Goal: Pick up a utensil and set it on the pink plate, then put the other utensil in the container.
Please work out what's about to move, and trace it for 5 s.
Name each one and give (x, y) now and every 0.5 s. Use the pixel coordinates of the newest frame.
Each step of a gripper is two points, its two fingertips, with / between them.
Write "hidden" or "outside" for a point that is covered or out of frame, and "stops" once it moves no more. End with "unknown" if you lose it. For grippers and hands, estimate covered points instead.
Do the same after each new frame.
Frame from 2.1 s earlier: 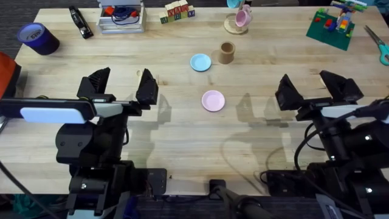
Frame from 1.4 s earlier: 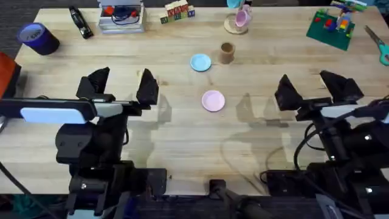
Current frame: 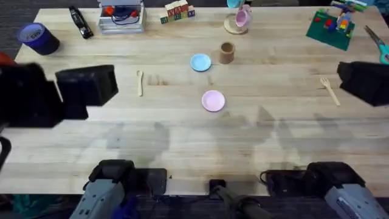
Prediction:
robot's left gripper: (42, 70)/(101, 71) (60, 77)/(112, 75) (64, 75)/(114, 73) (72, 75)/(120, 72) (95, 60)/(134, 58) (116, 71)/(146, 70) (125, 77)/(152, 76) (129, 80)/(155, 79) (130, 81)/(155, 79) (131, 81)/(155, 79) (142, 79)/(145, 79)
robot's right gripper: (345, 61)/outside (340, 57)/outside (336, 71)/(387, 66) (336, 73)/(386, 68) (334, 80)/(384, 75) (333, 85)/(382, 80) stops

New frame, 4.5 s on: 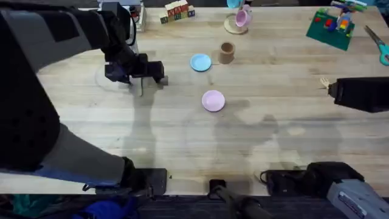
wooden spoon: (140, 83) (142, 83) (143, 82) (149, 82) (171, 86) (192, 91) (206, 94) (206, 96) stops
robot's left gripper: (131, 81)/(155, 79) (142, 79)/(145, 79) (142, 86)/(142, 86) (150, 74)/(150, 74) (180, 83)/(180, 83) (205, 88)/(205, 88) (210, 90)/(211, 90) (212, 93)/(212, 93) (209, 93)/(214, 95) (205, 90)/(219, 98) (208, 66)/(234, 81)

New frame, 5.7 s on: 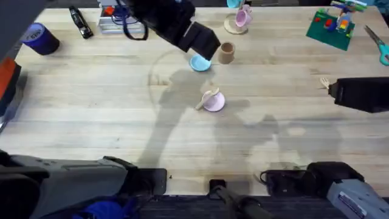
wooden fork: (330, 91) (330, 91) (330, 91) (330, 91) (330, 91) (330, 91) (330, 91) (330, 91) (324, 92) (329, 79) (333, 59)
robot's left gripper: (180, 38)/(207, 54) (162, 33)/(191, 50) (157, 39)/(185, 56) stops
robot's right gripper: (334, 85)/(383, 80) (333, 91)/(382, 86) (336, 92)/(387, 85) (327, 97)/(374, 87) (331, 87)/(368, 82) (319, 92)/(347, 87) (312, 91)/(337, 86) (309, 93)/(333, 89) (321, 91)/(324, 90) (322, 90)/(322, 90) (336, 57)/(336, 57)

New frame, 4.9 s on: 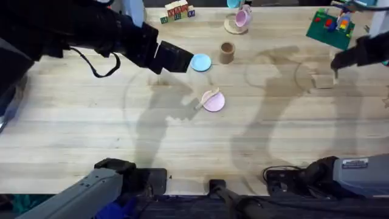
wooden fork: (334, 67) (327, 26) (292, 17) (258, 8) (242, 11) (232, 17) (229, 28) (226, 38) (225, 40) (224, 43) (223, 45)
robot's right gripper: (334, 65)/(334, 65) (327, 25)/(327, 25) (303, 1)/(303, 1) (260, 3)/(260, 3) (240, 11)/(240, 11) (233, 19)/(233, 18) (229, 30)/(229, 29) (226, 42)/(226, 42) (226, 48)/(226, 36) (227, 48)/(226, 28) (234, 17)/(237, 7)

